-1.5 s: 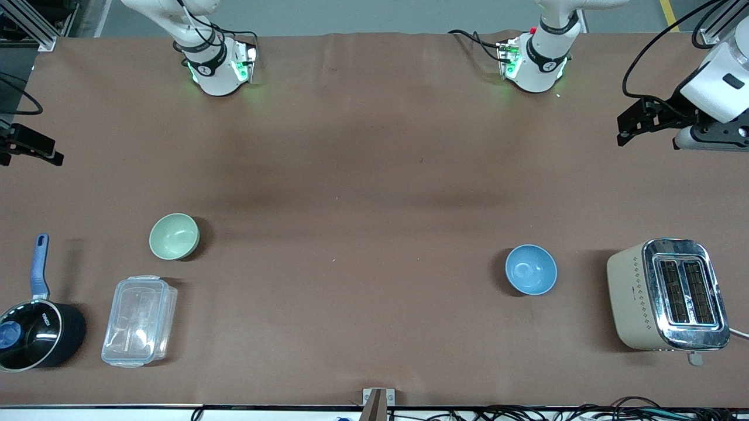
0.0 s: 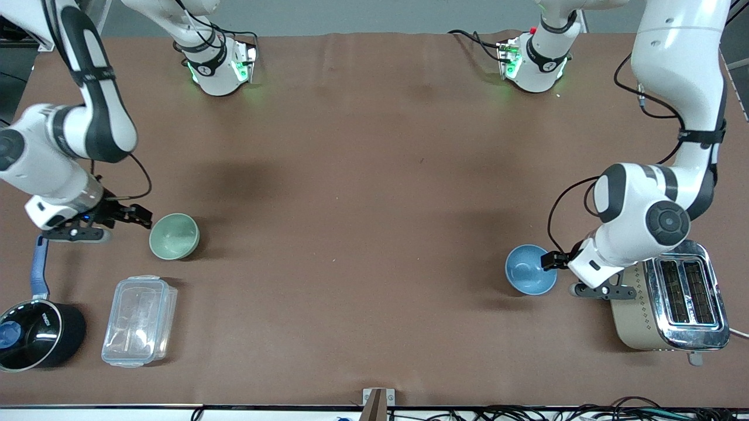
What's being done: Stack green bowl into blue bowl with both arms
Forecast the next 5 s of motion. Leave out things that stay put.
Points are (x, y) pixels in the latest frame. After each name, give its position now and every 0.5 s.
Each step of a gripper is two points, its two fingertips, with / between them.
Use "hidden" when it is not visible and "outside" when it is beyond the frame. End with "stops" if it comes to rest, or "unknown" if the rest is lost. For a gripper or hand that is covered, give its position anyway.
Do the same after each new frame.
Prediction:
green bowl: (174, 236) (174, 236) (174, 236) (179, 236) (186, 233) (222, 234) (285, 228) (321, 218) (347, 209) (355, 213) (359, 211)
blue bowl: (531, 269) (531, 269) (527, 270) (465, 254) (393, 229) (357, 219) stops
robot's left gripper: (545, 269)/(578, 271) (541, 270)/(561, 270) (547, 273)/(549, 273) (484, 254)/(486, 253) (396, 220)/(398, 220) (375, 218)/(376, 218) (371, 218)/(376, 217) (396, 246)/(425, 241) (500, 257)/(539, 245) (580, 209)/(628, 201) (612, 177)/(664, 172)
robot's right gripper: (114, 226)/(149, 226) (142, 243)/(173, 243) (144, 240)/(174, 239) (158, 240)/(167, 239) (156, 234)/(158, 234) (193, 238)/(195, 238) (265, 224)/(267, 225) (292, 215)/(294, 216) (326, 202)/(328, 203) (330, 209)/(332, 210) (335, 206)/(337, 206)

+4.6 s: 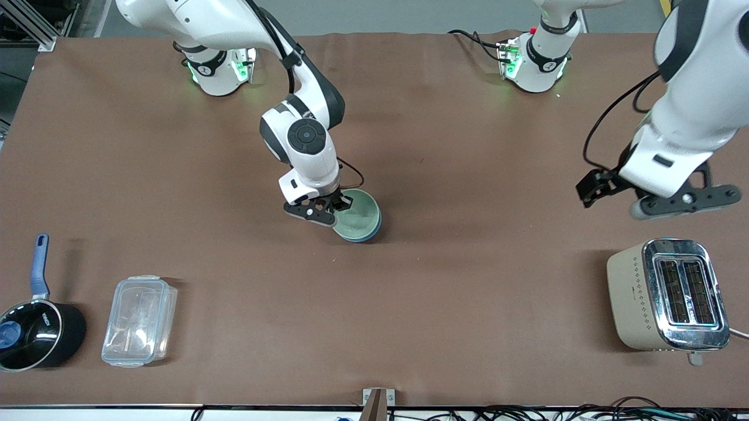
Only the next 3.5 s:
robot's left gripper: (587, 203)/(636, 195) (618, 175)/(670, 171) (641, 149)/(693, 148) (634, 140)/(685, 140) (632, 141)/(683, 141) (627, 140)/(678, 141) (623, 140)/(674, 141) (620, 139)/(672, 141)
robot's right gripper: (331, 209)/(333, 210) (335, 206)/(337, 206) (338, 208)/(339, 208) (331, 206)/(347, 210) (266, 210)/(301, 220) (143, 211)/(185, 217) (65, 178)/(111, 180) (1, 145)/(53, 144)

